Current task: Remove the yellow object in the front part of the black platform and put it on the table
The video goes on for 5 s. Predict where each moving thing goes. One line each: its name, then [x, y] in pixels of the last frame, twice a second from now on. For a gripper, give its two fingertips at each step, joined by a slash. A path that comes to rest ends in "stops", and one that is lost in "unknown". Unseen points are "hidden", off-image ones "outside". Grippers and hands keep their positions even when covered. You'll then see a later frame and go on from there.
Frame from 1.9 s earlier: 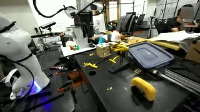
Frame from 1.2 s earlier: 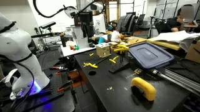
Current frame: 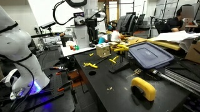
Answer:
gripper: [95, 44]/[91, 40] [99, 44]/[96, 41] [104, 42]/[101, 39] [111, 40]/[110, 36] [114, 39]/[114, 35] [117, 37]/[119, 33] [117, 41]/[122, 37] [118, 44]/[123, 41] [118, 45]/[124, 42] [118, 46]/[125, 43] [119, 48]/[125, 45]

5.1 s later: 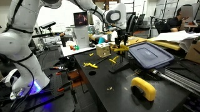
large yellow T-handle hex key: [123, 49] [124, 49] [124, 48] [121, 44] [116, 39] [111, 39] [106, 43] [102, 45] [103, 48] [105, 51] [108, 50]
small yellow T-handle hex key: [112, 62] [113, 61] [112, 61] [108, 61] stops
gripper: [119, 48]/[125, 45] [123, 47]/[124, 46] [122, 46]/[124, 46] [119, 42]/[120, 41] [115, 36]/[115, 35] [110, 36]/[111, 34] [105, 41]/[106, 40] [100, 43]/[100, 42] [102, 46]/[103, 44] [102, 49]/[103, 47] [105, 47]/[106, 45]

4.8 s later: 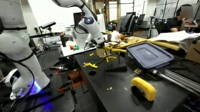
large yellow T-handle hex key: [106, 51] [110, 48] [110, 52] [110, 52] [110, 52] [112, 53] [111, 54] [109, 56] [109, 58] [109, 60] [107, 61]
gripper: [103, 49]/[104, 47] [108, 47]/[109, 45] [108, 52]/[108, 50] [106, 51]/[106, 49] [107, 51]/[107, 49] [110, 52]/[110, 50] [111, 53]/[111, 51] [106, 54]/[106, 52] [110, 56]/[110, 54] [112, 58]/[112, 56] [106, 60]/[107, 57]

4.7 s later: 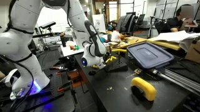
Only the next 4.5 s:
large yellow T-handle hex key: [108, 60] [106, 61] [104, 62] [102, 66] stops
gripper: [110, 58]/[110, 56] [105, 62]/[106, 57] [102, 62]/[104, 54] [87, 58]/[89, 51] [78, 58]/[80, 53] [77, 65]/[77, 61] [75, 71]/[74, 67] [78, 67]/[77, 63] [79, 66]/[78, 62] [80, 65]/[79, 61]

